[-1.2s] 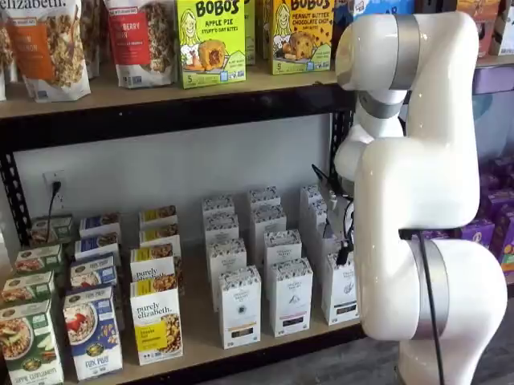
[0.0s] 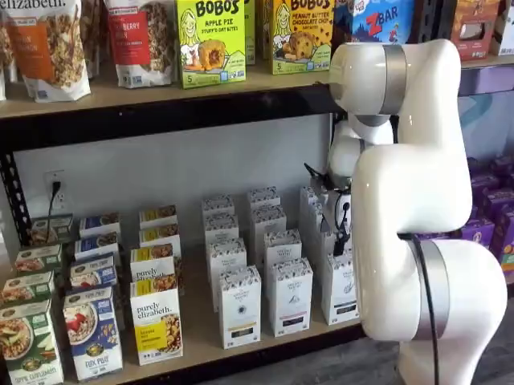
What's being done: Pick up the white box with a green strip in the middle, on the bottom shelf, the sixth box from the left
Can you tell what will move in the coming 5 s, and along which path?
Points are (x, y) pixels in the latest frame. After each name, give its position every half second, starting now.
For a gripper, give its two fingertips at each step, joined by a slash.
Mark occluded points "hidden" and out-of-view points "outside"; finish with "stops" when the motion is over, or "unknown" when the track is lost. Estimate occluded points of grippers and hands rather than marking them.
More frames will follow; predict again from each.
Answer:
white box with green strip: (343, 289) (343, 289) (343, 289) (343, 289) (343, 289) (343, 289) (343, 289) (344, 290) (345, 293) (345, 296) (346, 299)
robot gripper: (337, 255)/(353, 248) (339, 264)/(349, 252) (340, 272)/(346, 256) (341, 277)/(344, 259) (344, 282)/(342, 262) (345, 286)/(341, 265) (345, 285)/(340, 267) (344, 285)/(340, 270) (343, 285)/(340, 272) (344, 288)/(341, 274) (344, 291)/(341, 277)

